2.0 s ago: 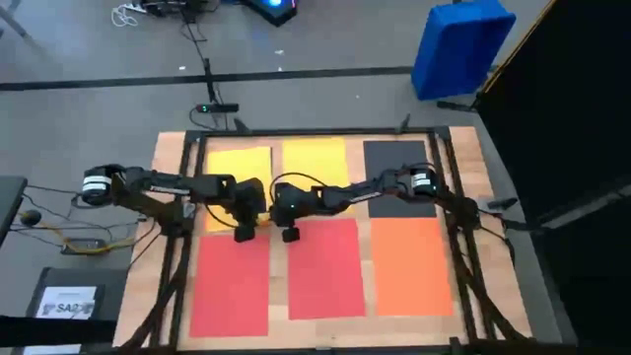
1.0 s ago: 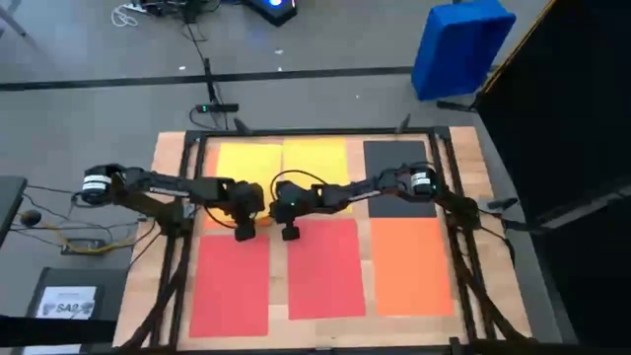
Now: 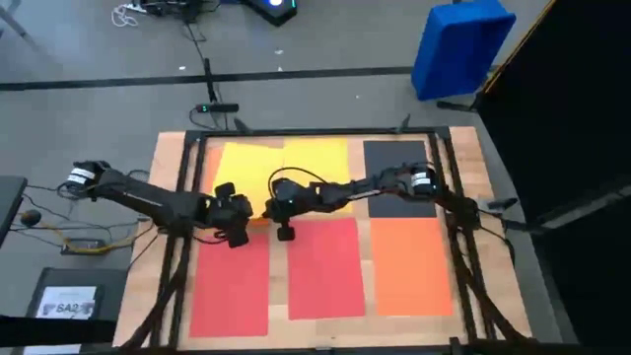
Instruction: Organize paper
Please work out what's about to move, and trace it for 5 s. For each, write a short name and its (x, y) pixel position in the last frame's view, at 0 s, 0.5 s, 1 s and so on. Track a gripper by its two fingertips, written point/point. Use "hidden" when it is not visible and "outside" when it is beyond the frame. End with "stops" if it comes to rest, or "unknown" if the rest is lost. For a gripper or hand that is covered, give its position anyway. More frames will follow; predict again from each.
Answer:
yellow paper sheet: (250, 182) (251, 182) (251, 182) (252, 182) (256, 184) (264, 185) (274, 186) (281, 190) stops
robot's left gripper: (246, 208)/(249, 219) (242, 213)/(246, 224) (233, 212)/(238, 222) (233, 210)/(237, 217) (241, 213)/(241, 213) (253, 204)/(253, 204) (274, 201)/(274, 201) (279, 203)/(279, 203) (272, 220)/(272, 220) (274, 237)/(274, 243) (275, 232)/(277, 246)
robot's right gripper: (263, 215)/(263, 215) (263, 215)/(263, 215) (262, 212)/(262, 212) (262, 211)/(262, 211) (267, 208)/(267, 208) (283, 194)/(283, 194) (306, 196)/(306, 196) (315, 191)/(315, 191) (313, 206)/(313, 205) (309, 214)/(309, 207) (308, 213)/(308, 202)

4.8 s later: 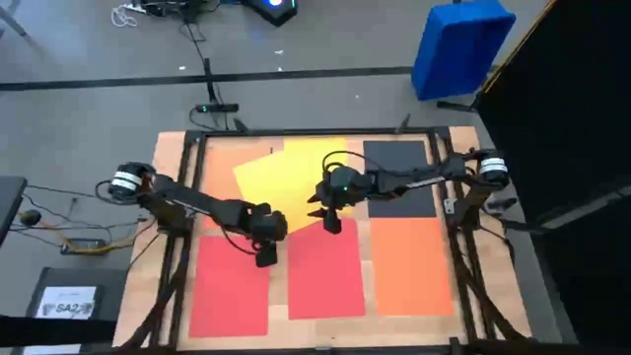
robot's left gripper: (275, 234)/(276, 247) (275, 232)/(277, 246) (276, 231)/(277, 242) (279, 230)/(281, 239) (261, 225)/(265, 232) (253, 235)/(259, 239) (252, 228)/(261, 231) (259, 232)/(268, 235) (261, 232)/(270, 235) (273, 223)/(280, 226) (273, 208)/(280, 211)
robot's right gripper: (308, 213)/(308, 203) (308, 213)/(308, 202) (309, 214)/(309, 203) (322, 209)/(324, 201) (321, 213)/(322, 205) (314, 213)/(315, 204) (316, 209)/(318, 200) (317, 204)/(319, 195) (317, 204)/(318, 194) (317, 202)/(318, 193) (328, 193)/(331, 185)

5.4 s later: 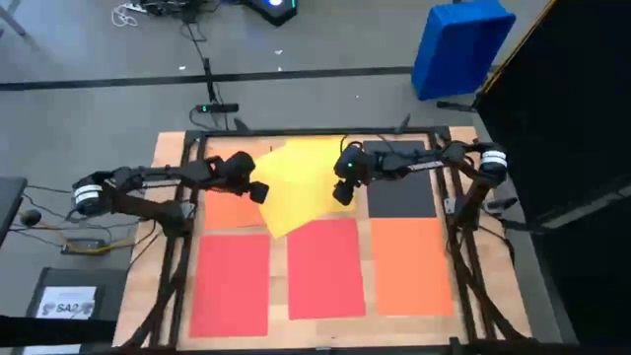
yellow paper sheet: (290, 187) (290, 187) (290, 187) (293, 186) (294, 185) (294, 185) (298, 184) (301, 183) stops
robot's left gripper: (254, 186)/(263, 191) (271, 168)/(276, 178) (276, 169)/(278, 180) (287, 166)/(288, 177) (284, 164)/(285, 175) (277, 157)/(278, 167) (281, 162)/(282, 171) (300, 153)/(300, 162) (272, 166)/(273, 173) (269, 175)/(270, 182) (277, 173)/(277, 180)
robot's right gripper: (335, 185)/(340, 177) (340, 184)/(344, 176) (340, 182)/(345, 175) (340, 181)/(344, 174) (339, 181)/(344, 174) (339, 183)/(343, 176) (338, 183)/(342, 176) (337, 182)/(342, 175) (342, 185)/(347, 178) (349, 181)/(355, 176) (351, 183)/(355, 179)

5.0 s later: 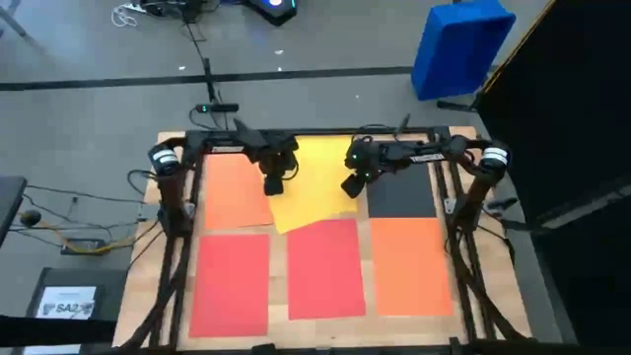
yellow paper sheet: (303, 183) (306, 182) (309, 181) (311, 181) (315, 180) (315, 180) (312, 180) (314, 180) stops
robot's left gripper: (277, 173)/(277, 180) (286, 171)/(286, 178) (286, 171)/(287, 178) (273, 188)/(274, 193) (284, 186)/(285, 191) (274, 189)/(275, 194) (271, 185)/(272, 190) (279, 184)/(279, 188) (291, 179)/(291, 184) (291, 175)/(291, 180) (278, 175)/(279, 179)

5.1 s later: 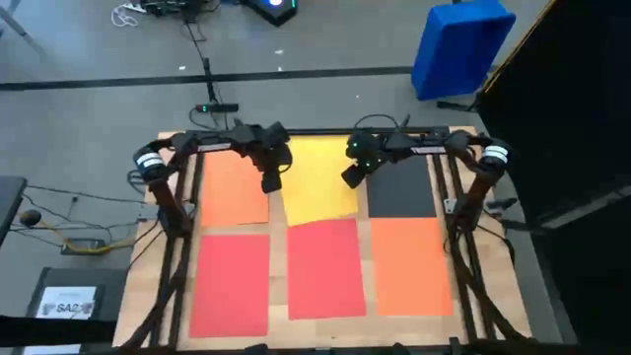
robot's left gripper: (277, 174)/(278, 178) (274, 168)/(275, 172) (273, 163)/(274, 167) (272, 166)/(273, 170) (275, 167)/(276, 171) (280, 165)/(281, 169) (287, 158)/(288, 162) (283, 155)/(283, 159) (283, 149)/(283, 154) (286, 152)/(286, 156) (295, 177)/(295, 177)
robot's right gripper: (352, 174)/(356, 170) (354, 164)/(356, 161) (356, 164)/(356, 164) (355, 166)/(355, 166) (353, 166)/(353, 166) (349, 165)/(349, 165) (348, 165)/(348, 165) (350, 165)/(350, 165) (352, 163)/(352, 163) (348, 158)/(348, 158) (335, 181)/(335, 181)

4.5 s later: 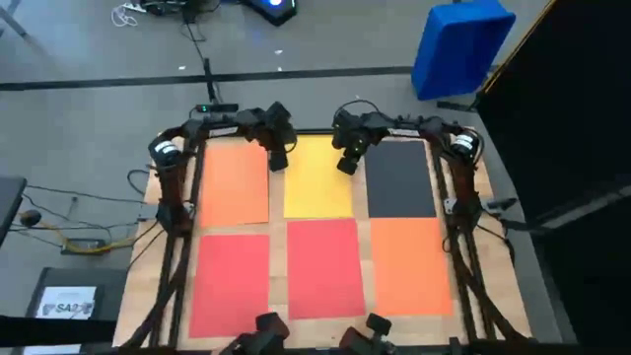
robot's left gripper: (286, 152)/(286, 156) (295, 177)/(295, 177) (297, 179)/(297, 179) (293, 170)/(293, 170) (288, 167)/(288, 167) (277, 182)/(277, 182) (279, 189)/(279, 189) (282, 191)/(282, 191) stops
robot's right gripper: (348, 158)/(348, 158) (335, 181)/(335, 181) (336, 181)/(336, 181) (338, 172)/(338, 172) (337, 175)/(337, 175) (340, 169)/(340, 169) (354, 186)/(354, 186) (356, 188)/(356, 188) (351, 188)/(351, 188) stops

